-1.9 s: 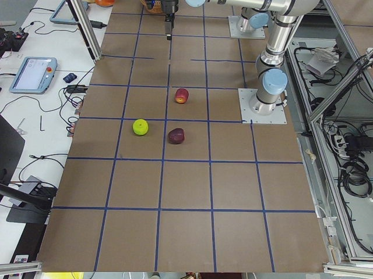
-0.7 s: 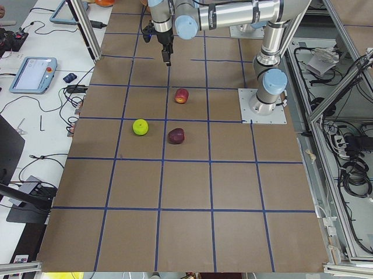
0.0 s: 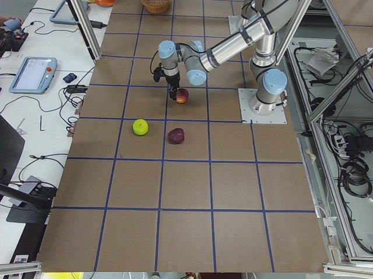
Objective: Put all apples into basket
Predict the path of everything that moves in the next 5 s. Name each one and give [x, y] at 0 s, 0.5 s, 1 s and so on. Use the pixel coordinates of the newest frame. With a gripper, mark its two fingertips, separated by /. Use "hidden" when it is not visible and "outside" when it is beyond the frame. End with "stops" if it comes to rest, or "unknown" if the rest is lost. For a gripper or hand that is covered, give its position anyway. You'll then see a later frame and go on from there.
red-yellow apple: [182, 96] [181, 93] [179, 86] [175, 57] [175, 55] stops
robot's left gripper: [176, 100]/[179, 89] [181, 103]/[183, 92] [178, 92]/[179, 84] [176, 63]/[176, 55] [177, 57]/[176, 50] [172, 56]/[172, 46] [160, 73]/[162, 62] [158, 114]/[162, 100] [170, 137]/[174, 122] [178, 140]/[178, 125] [177, 143]/[177, 128]
robot's right gripper: outside outside outside outside outside outside outside [178, 10]/[178, 3] [176, 37]/[175, 30] [174, 50]/[172, 41] [177, 56]/[176, 47]

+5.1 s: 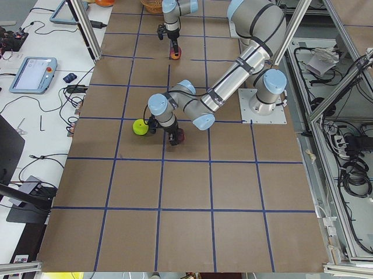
red-yellow apple: [175, 52] [172, 49] [168, 42] hidden hidden hidden hidden hidden hidden hidden hidden
dark red apple: [176, 136] [176, 136] [176, 126] [173, 99] [170, 71] [168, 53] hidden hidden [170, 52] stops
robot's left gripper: [177, 143]/[177, 129] [178, 144]/[178, 130] [179, 143]/[179, 131] [170, 114]/[173, 102] [166, 73]/[169, 63] [171, 56]/[171, 47] [171, 55]/[170, 45] [159, 71]/[161, 60] [146, 106]/[151, 94] [140, 128]/[146, 114] [139, 131]/[145, 117]
robot's right gripper: [178, 56]/[176, 48] [177, 56]/[176, 50] [164, 35]/[164, 29] [159, 3]/outside outside outside outside outside [159, 19]/[160, 11] [167, 44]/[166, 36] [172, 54]/[172, 47]

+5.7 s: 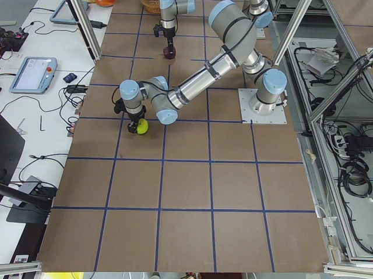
green apple: [140, 126] [149, 100] [157, 74] [165, 54] [172, 51] stops
robot's left gripper: [136, 132]/[143, 120] [137, 126]/[144, 115] [146, 81]/[150, 71] [166, 58]/[165, 49] [174, 56]/[171, 48] [175, 57]/[172, 47] [166, 61]/[166, 51] [161, 65]/[164, 54] [165, 55]/[168, 43] [167, 54]/[170, 43] [168, 54]/[171, 43]
robot's right gripper: [172, 56]/[172, 51] [163, 38]/[164, 33] [158, 5]/[159, 1] outside outside outside [165, 13]/[164, 8] [168, 39]/[169, 32] [175, 54]/[176, 46] [174, 57]/[175, 48] [175, 58]/[176, 49]

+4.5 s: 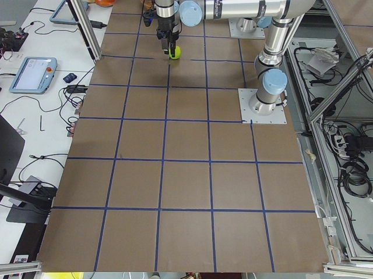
green apple: [175, 52] [175, 52] [174, 51] [170, 42] [163, 27] [157, 12] hidden hidden hidden hidden hidden
robot's right gripper: [174, 57]/[175, 48] [175, 58]/[176, 49] [174, 58]/[175, 48] [172, 52]/[173, 44] [167, 44]/[168, 35] [157, 10]/[157, 3] outside outside outside outside outside

